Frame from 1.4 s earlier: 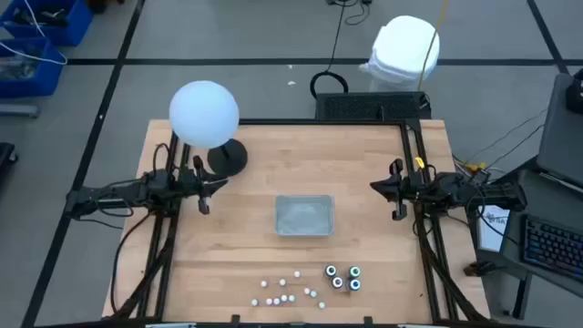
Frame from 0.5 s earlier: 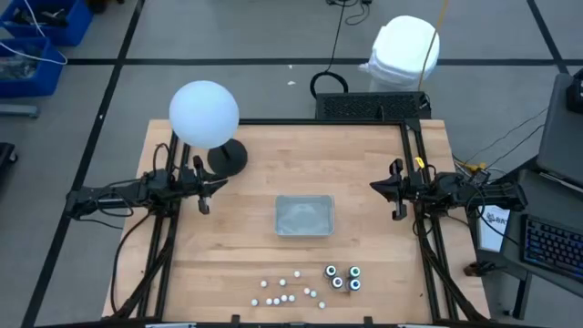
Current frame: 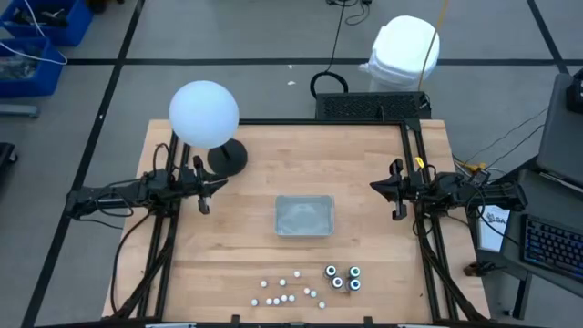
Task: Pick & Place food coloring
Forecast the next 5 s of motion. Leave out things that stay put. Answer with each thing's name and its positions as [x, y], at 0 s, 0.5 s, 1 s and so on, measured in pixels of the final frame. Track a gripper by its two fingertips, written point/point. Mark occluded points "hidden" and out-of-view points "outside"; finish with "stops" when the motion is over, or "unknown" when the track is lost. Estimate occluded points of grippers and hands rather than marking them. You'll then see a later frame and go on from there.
robot's right gripper: [369, 187]/[369, 187] [369, 187]/[369, 187] [369, 187]/[369, 187] [369, 187]/[369, 187] [369, 187]/[369, 187] [369, 187]/[369, 187] [369, 186]/[369, 186] [378, 180]/[378, 180] [369, 167]/[369, 167] [363, 193]/[363, 193] [358, 208]/[358, 208]

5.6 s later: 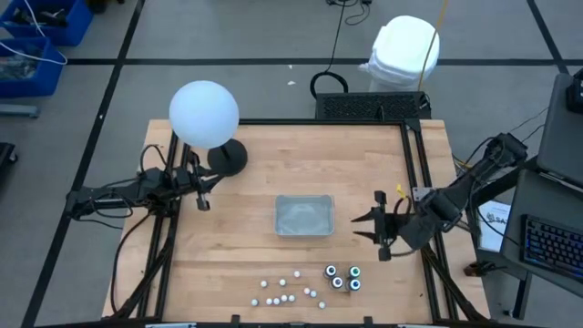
blue food coloring bottle: [353, 284] [353, 284] [353, 284] [353, 284] [353, 284] [353, 284] [353, 284] [353, 284] [355, 287] [360, 285] [355, 246]
robot's left gripper: [225, 171]/[226, 175] [225, 169]/[226, 173] [225, 169]/[226, 173] [225, 169]/[226, 173] [225, 169]/[226, 173] [225, 169]/[226, 173] [224, 168]/[226, 172] [224, 168]/[226, 172] [224, 168]/[226, 172] [224, 167]/[226, 171] [220, 158]/[222, 161]
robot's right gripper: [353, 232]/[352, 222] [357, 251]/[355, 236] [360, 263]/[358, 247] [366, 292]/[367, 275] [363, 297]/[363, 282] [355, 294]/[356, 279] [351, 293]/[352, 278] [349, 291]/[350, 278] [351, 293]/[351, 285] [360, 289]/[359, 281] [359, 231]/[361, 222]

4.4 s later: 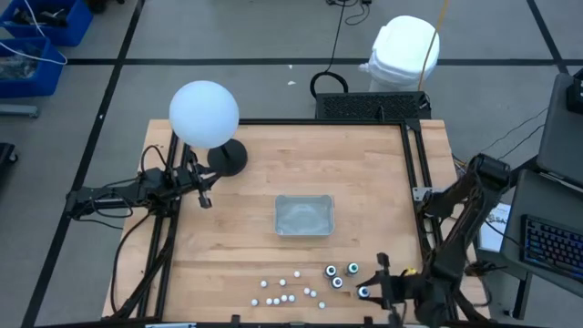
blue food coloring bottle: [362, 292] [356, 254] [350, 216] [341, 199] [325, 197] [302, 196] [286, 196] [282, 198] [282, 202] stops
robot's left gripper: [224, 168]/[226, 172] [221, 159]/[223, 162] [220, 158]/[222, 161] [217, 155]/[219, 158] [219, 157]/[221, 160] stops
robot's right gripper: [358, 297]/[357, 288] [362, 241]/[362, 233] [349, 207]/[351, 199] [336, 199]/[338, 191] [323, 195]/[324, 188] [295, 194]/[296, 186] [277, 194]/[278, 187] [277, 196]/[278, 190] [276, 201]/[278, 194] stops

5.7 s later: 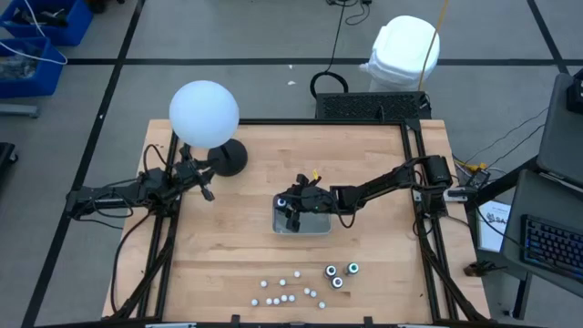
robot's left gripper: [221, 159]/[223, 162] [221, 159]/[223, 163] [225, 170]/[226, 174] [223, 167]/[225, 171] [221, 165]/[222, 169] [217, 163]/[219, 167] [225, 170]/[226, 174] stops
robot's right gripper: [274, 206]/[277, 195] [274, 200]/[277, 187] [290, 217]/[290, 203] [333, 246]/[332, 232] [353, 258]/[353, 245] [353, 262]/[353, 249] [363, 280]/[358, 262] [360, 275]/[357, 258] [352, 278]/[351, 262] stops

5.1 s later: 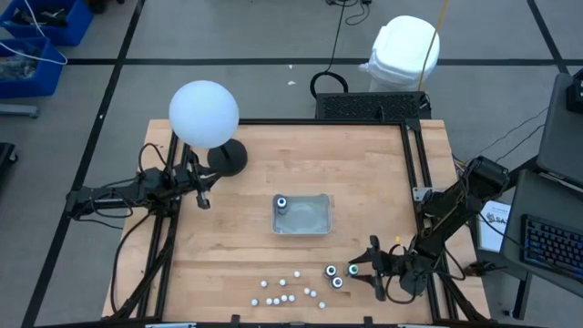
green food coloring bottle: [352, 270] [352, 268] [354, 263] [351, 244] [346, 224] [339, 212] [333, 210] [321, 209] [297, 212] [283, 212] [281, 213]
robot's right gripper: [350, 277]/[350, 265] [350, 273]/[350, 265] [353, 268]/[353, 260] [353, 247]/[353, 240] [343, 220]/[345, 213] [337, 211]/[339, 204] [334, 213]/[336, 206] [318, 209]/[319, 201] [289, 213]/[291, 206] [277, 211]/[280, 204] [277, 211]/[279, 205]

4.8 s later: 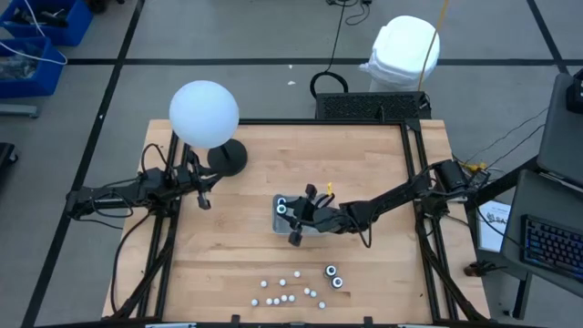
robot's right gripper: [277, 211]/[280, 204] [276, 215]/[279, 208] [278, 215]/[280, 209] [277, 216]/[280, 209] [275, 218]/[278, 210] [274, 219]/[278, 207] [280, 220]/[283, 206] [314, 218]/[315, 211] [340, 204]/[340, 204] [344, 199]/[344, 199] [344, 199]/[344, 199]

